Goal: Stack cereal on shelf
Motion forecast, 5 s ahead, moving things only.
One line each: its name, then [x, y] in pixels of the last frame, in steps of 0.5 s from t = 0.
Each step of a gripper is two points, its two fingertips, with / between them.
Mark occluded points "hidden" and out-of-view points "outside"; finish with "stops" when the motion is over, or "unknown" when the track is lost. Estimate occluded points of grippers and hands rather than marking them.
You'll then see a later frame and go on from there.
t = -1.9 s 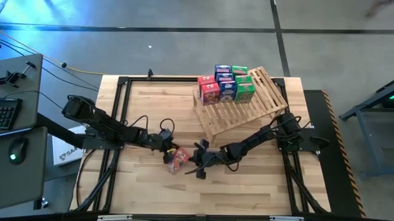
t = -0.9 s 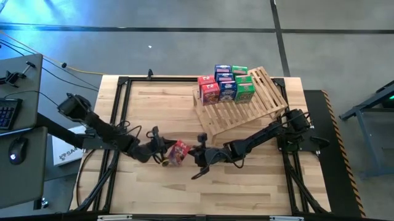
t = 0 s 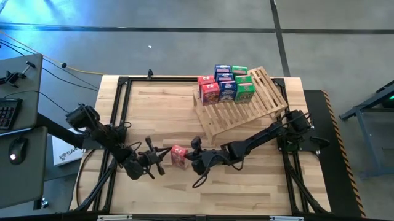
red cereal box: [179, 157] [181, 163] [181, 164] [181, 165] [181, 165] [181, 166] [184, 163] [194, 143] [205, 124] [212, 111] [214, 107]
robot's left gripper: [172, 148]/[172, 148] [173, 157]/[173, 157] [172, 162]/[172, 162] [173, 163]/[173, 163] [173, 163]/[173, 163] [174, 165]/[174, 165] [171, 172]/[171, 172] [168, 153]/[168, 153] stops
robot's right gripper: [185, 155]/[185, 155] [188, 162]/[188, 162] [192, 171]/[190, 165] [187, 175]/[187, 161] [183, 169]/[183, 155] [183, 167]/[183, 158] [184, 169]/[183, 162] [185, 167]/[183, 160] [203, 133]/[202, 126] [218, 113]/[218, 106] [216, 110]/[216, 103]

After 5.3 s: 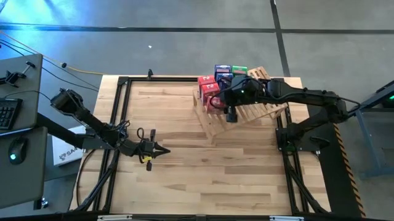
robot's left gripper: [170, 152]/[170, 152] [170, 152]/[170, 152] [171, 153]/[171, 153] [174, 147]/[174, 147] [174, 145]/[174, 145] [174, 129]/[174, 129] [169, 119]/[169, 119] [165, 112]/[165, 112] [160, 111]/[160, 111] [155, 108]/[155, 108] [153, 106]/[153, 106]
robot's right gripper: [215, 108]/[215, 98] [214, 108]/[215, 96] [226, 112]/[227, 109] [221, 106]/[221, 105] [222, 126]/[222, 126] [240, 133]/[240, 133] [248, 124]/[248, 124] [252, 120]/[252, 120] [253, 109]/[253, 109] [255, 104]/[255, 104] [255, 103]/[255, 103]

